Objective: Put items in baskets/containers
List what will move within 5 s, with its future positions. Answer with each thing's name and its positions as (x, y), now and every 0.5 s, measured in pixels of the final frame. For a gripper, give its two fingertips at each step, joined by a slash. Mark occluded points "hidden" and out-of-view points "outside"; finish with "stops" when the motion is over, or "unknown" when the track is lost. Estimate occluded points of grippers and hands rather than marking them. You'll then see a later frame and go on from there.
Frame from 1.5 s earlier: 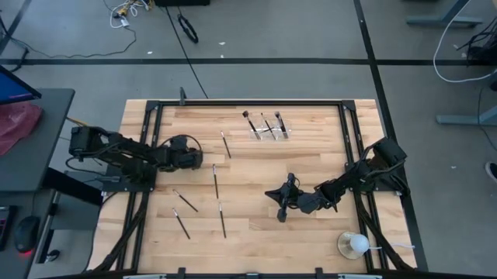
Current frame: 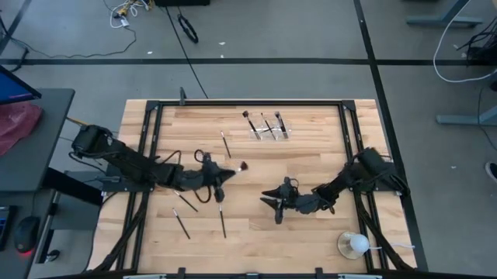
large fluffy makeup brush: (232, 174) (236, 182) (241, 190) (253, 174) (272, 143) (282, 123) stops
robot's left gripper: (234, 172)/(235, 173) (243, 189)/(243, 191) (247, 191)/(247, 192) (246, 190)/(247, 193) (245, 181)/(247, 190) (245, 181)/(246, 189) (244, 181)/(246, 189) (244, 181)/(246, 189) (231, 185)/(234, 192) (213, 177)/(217, 179) (212, 175)/(221, 179)
robot's right gripper: (261, 198)/(262, 193) (249, 193)/(252, 184) (246, 196)/(247, 189) (249, 189)/(249, 188) (278, 140)/(278, 140) (285, 120)/(285, 120) (284, 125)/(287, 123) (279, 123)/(285, 118) (262, 180)/(265, 175) (264, 185)/(266, 181) (266, 184)/(268, 179)

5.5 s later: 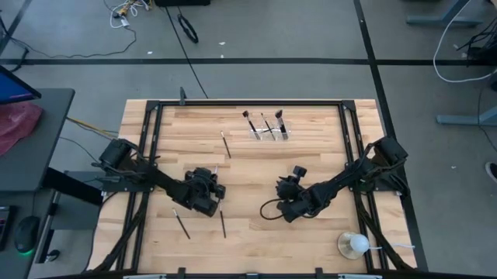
thin pale-tipped makeup brush: (214, 182) (222, 185) (239, 187) (259, 192) (264, 194) (264, 194) (264, 193) (265, 178) (268, 152) (270, 126) (273, 125)
robot's left gripper: (213, 177)/(216, 178) (218, 178)/(218, 179) (244, 183)/(244, 183) (264, 192)/(264, 193) (265, 193)/(265, 194) (265, 193)/(265, 194) (265, 193)/(265, 193) (265, 193)/(265, 194) (256, 179)/(262, 191) stops
robot's right gripper: (277, 181)/(279, 177) (280, 182)/(282, 177) (271, 191)/(272, 186) (267, 197)/(267, 187) (269, 198)/(268, 194) (269, 198)/(269, 195) (269, 199)/(269, 193) (269, 196)/(269, 195) (278, 154)/(278, 154) (273, 125)/(273, 125) (272, 127)/(272, 126)

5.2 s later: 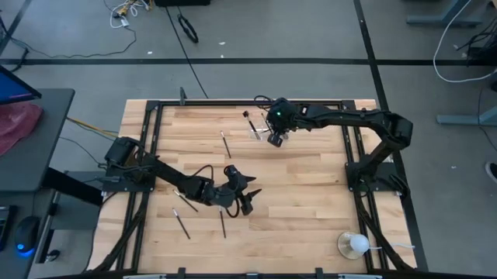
short thin makeup brush: (226, 145) (226, 145) (226, 145) (226, 145) (226, 145) (226, 145) hidden (231, 164) (245, 181) (262, 187) (269, 191)
robot's left gripper: (256, 178)/(261, 189) (256, 178)/(261, 189) (256, 178)/(261, 189) (235, 173)/(244, 181) (223, 148)/(235, 152) (221, 145)/(231, 148) (225, 154)/(227, 155) (226, 164)/(226, 164) (244, 181)/(245, 181) (264, 186)/(264, 187) (264, 191)/(265, 192)
robot's right gripper: (272, 126)/(272, 125) (270, 120)/(273, 116) (268, 114)/(271, 109) (268, 178)/(269, 174) (278, 193)/(278, 191) (278, 193)/(278, 191) (279, 196)/(279, 194) (280, 199)/(280, 197) (279, 197)/(279, 194) (269, 195)/(271, 185) (276, 192)/(276, 185)

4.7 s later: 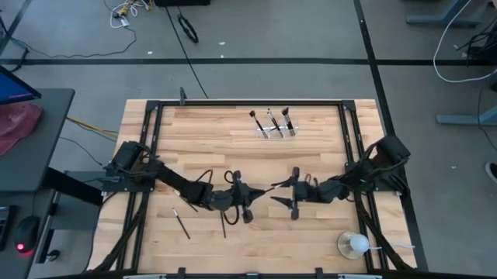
short thin makeup brush: (269, 190) (269, 192) (277, 184) (290, 145) (298, 121) (291, 122) stops
robot's left gripper: (264, 191)/(265, 191) (265, 191)/(265, 192) (264, 185)/(266, 189) (262, 179)/(267, 190) (262, 180)/(266, 190) (262, 180)/(266, 189) (262, 180)/(266, 189) (254, 186)/(258, 196) (230, 216)/(237, 223) (215, 214)/(225, 219) (219, 208)/(222, 210)
robot's right gripper: (270, 197)/(271, 185) (276, 191)/(276, 188) (277, 186)/(277, 186) (298, 140)/(298, 140) (297, 120)/(297, 120) (292, 121)/(293, 120) (288, 110)/(292, 105) (281, 159)/(282, 154) (288, 193)/(287, 189) stops

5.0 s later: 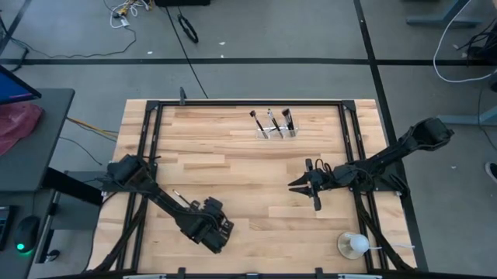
long thin makeup brush: hidden hidden (229, 201) (226, 201) (226, 201) (226, 201) (229, 199) (246, 197) (269, 197) (271, 195) (273, 188)
robot's left gripper: (219, 208)/(222, 210) (224, 203)/(224, 204) (233, 197)/(233, 197) (229, 196)/(235, 201) (225, 194)/(233, 201) (225, 194)/(230, 200) (226, 196)/(227, 196) (251, 193)/(251, 194) (272, 194)/(272, 195) stops
robot's right gripper: (289, 190)/(288, 186) (289, 190)/(288, 186) (289, 190)/(289, 186) (289, 190)/(289, 186) (289, 190)/(289, 186) (289, 190)/(289, 186) (289, 190)/(289, 186) (288, 191)/(287, 187) (279, 194)/(278, 184) (274, 197)/(273, 189) (274, 191)/(274, 190)

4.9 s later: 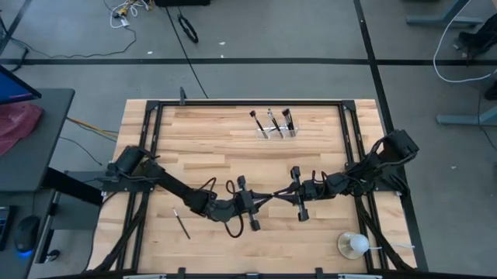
long thin makeup brush: (271, 195) (278, 158) (268, 127) (262, 125) stops
thin black makeup brush: hidden (186, 201) (186, 201) (186, 201) (186, 201) (186, 201) hidden (186, 201) hidden hidden (197, 191)
robot's left gripper: (272, 194)/(272, 195) (250, 183)/(256, 192) (244, 177)/(249, 183) (244, 176)/(249, 182) (245, 176)/(250, 182) (245, 176)/(250, 182) (233, 188)/(238, 194) (194, 206)/(201, 208) (175, 203)/(189, 204) (180, 195)/(191, 195) (203, 186)/(207, 187)
robot's right gripper: (274, 196)/(274, 195) (276, 159)/(276, 159) (266, 123)/(266, 123) (263, 125)/(263, 125) (264, 126)/(264, 124) (260, 120)/(262, 114) (264, 171)/(264, 166) (277, 187)/(277, 184) stops

